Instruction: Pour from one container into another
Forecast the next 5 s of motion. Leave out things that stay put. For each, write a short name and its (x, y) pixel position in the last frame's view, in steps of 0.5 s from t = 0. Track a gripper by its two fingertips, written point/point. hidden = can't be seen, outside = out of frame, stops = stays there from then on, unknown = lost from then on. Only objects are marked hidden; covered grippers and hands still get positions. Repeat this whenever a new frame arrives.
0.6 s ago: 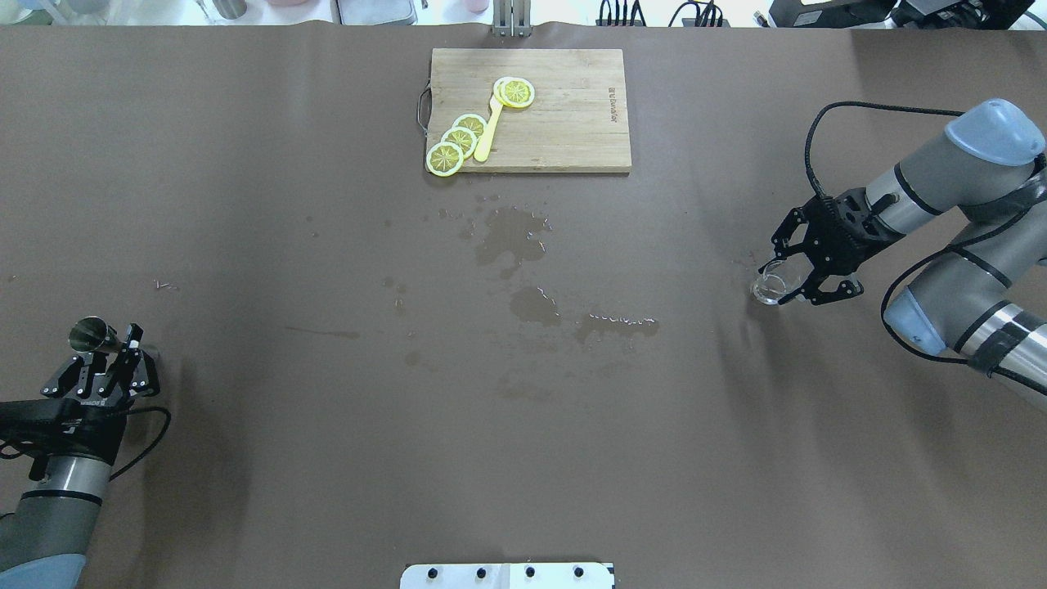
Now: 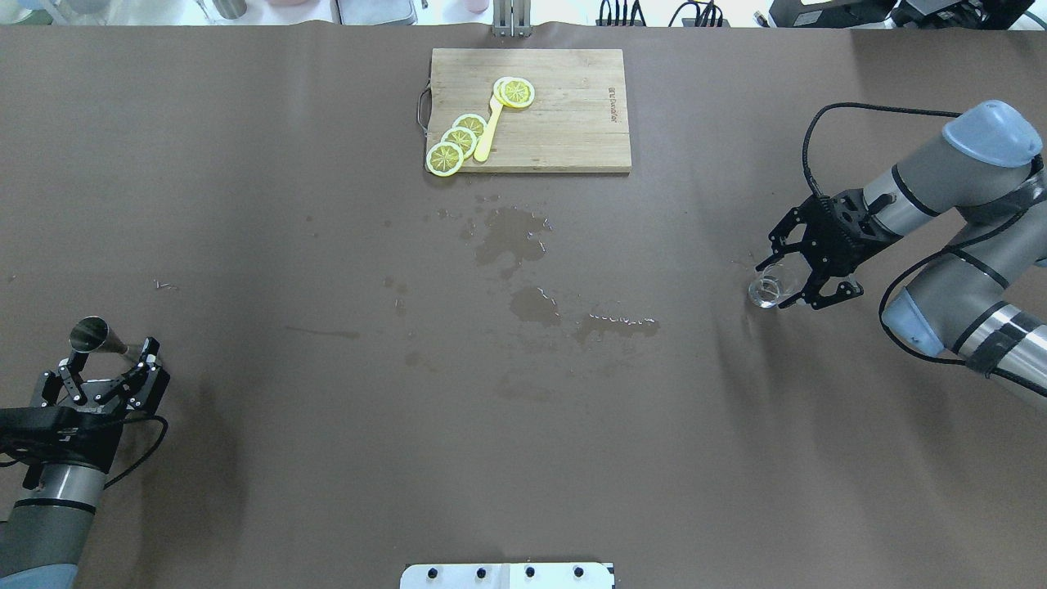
robot's left gripper: (87, 340)/(152, 338) (50, 334)/(119, 332) (30, 316)/(108, 319) (140, 289)/(218, 303) (127, 168)/(201, 201) outside/(17, 177) outside outside outside outside outside
robot's right gripper: (779, 304)/(760, 272) (786, 310)/(755, 259) (772, 307)/(741, 255) (741, 264)/(719, 208) (738, 171)/(744, 115) (780, 97)/(813, 54) (870, 72)/(925, 48) (968, 80)/(1038, 74) (1043, 127)/outside outside outside

